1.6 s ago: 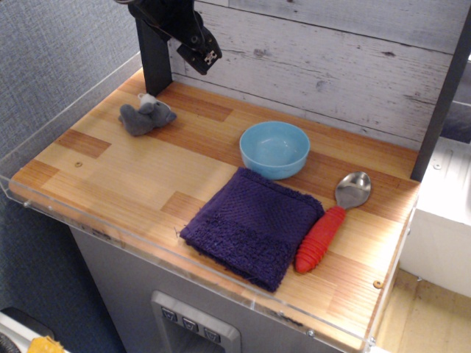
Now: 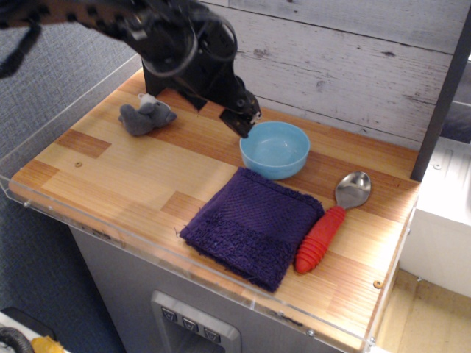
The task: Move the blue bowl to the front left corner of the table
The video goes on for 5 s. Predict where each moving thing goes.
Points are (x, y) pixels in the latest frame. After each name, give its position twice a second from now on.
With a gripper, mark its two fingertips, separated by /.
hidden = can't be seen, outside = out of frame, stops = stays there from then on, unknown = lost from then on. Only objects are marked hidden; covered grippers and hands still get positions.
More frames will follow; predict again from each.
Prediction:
blue bowl: (274, 150) (274, 150) (274, 150) (274, 150) (274, 151) (272, 157) (281, 155) (293, 138) (251, 101) (165, 105) (108, 123)
purple cloth: (252, 227) (252, 227) (252, 227) (252, 227) (252, 227) (249, 230) (247, 233) stops
black robot gripper: (199, 110)/(244, 137) (203, 130)/(257, 141) (211, 131)/(263, 141) (207, 140)/(257, 149) (210, 157)/(260, 163) (224, 159)/(249, 163) (242, 152)/(252, 155) (252, 127)/(262, 133) (206, 95)/(216, 101) (118, 100)/(130, 105) (62, 118)/(74, 122)

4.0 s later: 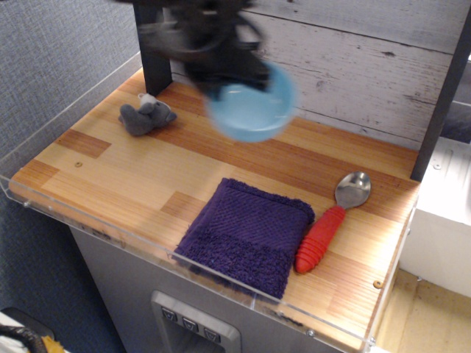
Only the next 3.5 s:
blue bowl: (251, 101) (165, 105) (108, 123) (97, 156) (93, 163) (89, 166) (91, 170) (91, 170)
black robot gripper: (206, 95)/(216, 101) (118, 100)/(130, 105) (62, 118)/(74, 122) (56, 147)/(67, 151) (55, 152)/(66, 156) (51, 146)/(75, 158) (47, 129)/(95, 155) (57, 86)/(107, 113)

